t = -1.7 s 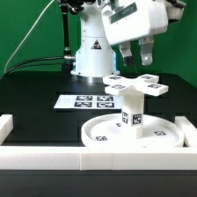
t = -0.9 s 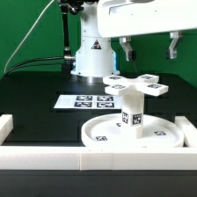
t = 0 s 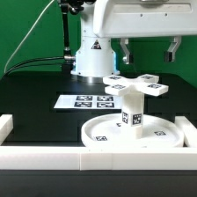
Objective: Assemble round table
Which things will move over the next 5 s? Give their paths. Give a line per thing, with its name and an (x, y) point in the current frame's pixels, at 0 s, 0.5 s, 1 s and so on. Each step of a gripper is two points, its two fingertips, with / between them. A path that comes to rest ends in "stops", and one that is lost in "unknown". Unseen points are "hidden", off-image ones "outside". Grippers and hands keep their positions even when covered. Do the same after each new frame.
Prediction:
white cross-shaped table base: (135, 87) (135, 87) (135, 87) (135, 87) (135, 87) (135, 86) (134, 86) (134, 86) (130, 86) stops
white round tabletop: (133, 134) (133, 134) (133, 134) (133, 134) (133, 134) (133, 134) (132, 134) (132, 133) (130, 133) stops
gripper: (132, 63)/(165, 61) (135, 64)/(160, 61) (149, 67)/(157, 62) (154, 72)/(145, 65) (145, 76)/(133, 68) (137, 83)/(129, 73) (136, 89)/(128, 78) (135, 89)/(129, 81) (132, 88)/(131, 81) (122, 87)/(136, 82) (121, 86)/(139, 83)

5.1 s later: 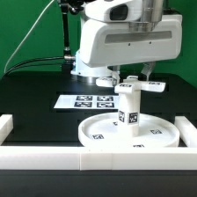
white cross-shaped table base: (131, 87) (130, 87) (133, 87) (134, 88) (134, 88) stops
white round tabletop: (129, 132) (129, 132) (132, 132) (132, 133) (133, 132) (133, 134) stops
gripper: (120, 86)/(140, 83) (119, 85)/(142, 85) (124, 84)/(145, 87) (127, 84)/(141, 88) (133, 84)/(136, 89) (137, 81)/(135, 89) (137, 67)/(138, 73) (132, 71)/(153, 73) (126, 73)/(156, 72) (123, 74)/(158, 70) (125, 76)/(155, 70)

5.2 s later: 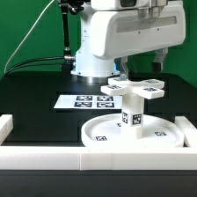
gripper: (129, 79)/(154, 72) (131, 81)/(145, 73) (129, 85)/(136, 77) (131, 89)/(137, 80) (133, 90)/(138, 82) (131, 89)/(137, 83) (123, 89)/(142, 84) (122, 88)/(144, 85) (122, 87)/(143, 87) (124, 86)/(141, 87) (129, 85)/(136, 88)

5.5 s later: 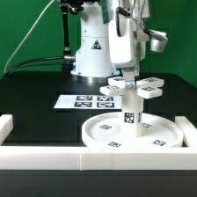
gripper: (134, 85)/(132, 88) (136, 85)/(132, 89) (137, 79)/(135, 83) (136, 75)/(155, 78) (127, 76)/(160, 76) (127, 75)/(162, 72) (127, 77)/(156, 71) (128, 78)/(147, 72) (128, 81)/(135, 75) (131, 86)/(135, 79) (131, 91)/(134, 83)

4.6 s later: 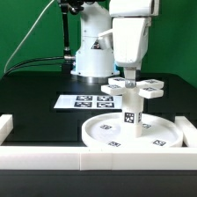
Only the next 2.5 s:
gripper: (131, 86)/(135, 79) (131, 92)/(135, 83) (131, 90)/(134, 85) (126, 90)/(139, 85) (123, 89)/(143, 86) (121, 88)/(144, 87)

